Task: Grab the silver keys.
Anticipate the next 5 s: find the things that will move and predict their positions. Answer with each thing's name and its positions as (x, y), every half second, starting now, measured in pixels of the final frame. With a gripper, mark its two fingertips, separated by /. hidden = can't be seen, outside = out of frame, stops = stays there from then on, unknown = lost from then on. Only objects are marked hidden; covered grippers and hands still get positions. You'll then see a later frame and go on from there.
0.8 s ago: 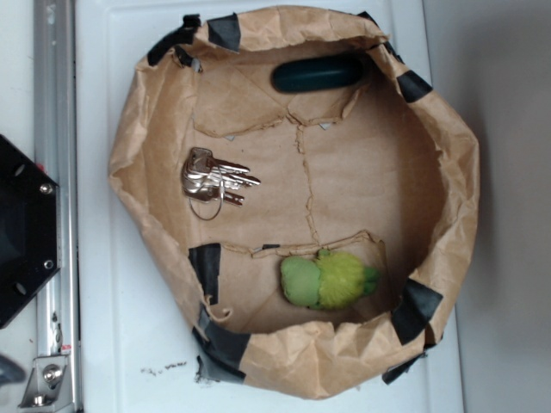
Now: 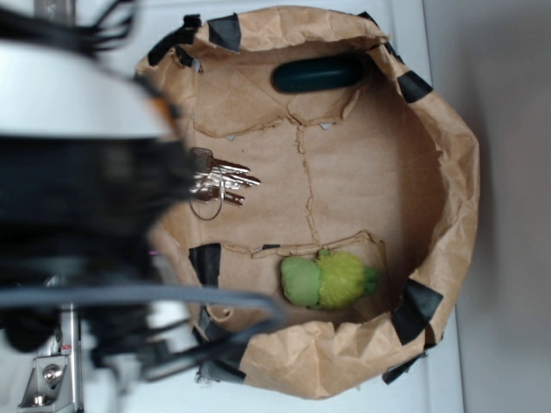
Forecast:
robot's right gripper: (101, 177)/(134, 305) (203, 186)/(254, 285) (216, 159)/(279, 230) (213, 154)/(278, 213) (215, 158)/(279, 218) (215, 158)/(279, 218) (238, 189)/(304, 236) (216, 184)/(291, 212) (202, 180)/(277, 206) (199, 182)/(269, 207) (211, 194)/(277, 223)

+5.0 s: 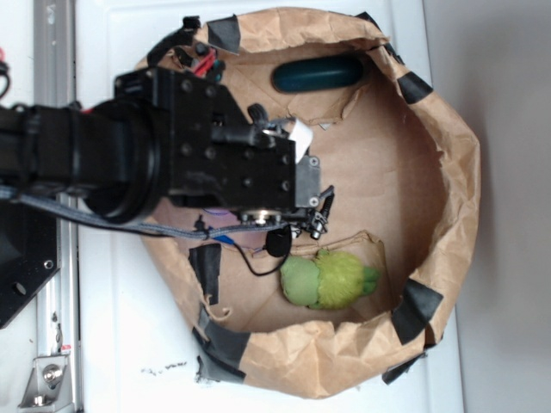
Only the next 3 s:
silver keys on a ring: (224, 178) (228, 177) (244, 172) (253, 171) (253, 173) (252, 174) (243, 166)
robot's right gripper: (211, 194)/(277, 223) (215, 195)/(280, 224) (251, 192)/(311, 222) (259, 198)/(297, 218) (264, 203)/(284, 214) (265, 205)/(281, 214) (243, 184)/(260, 195)

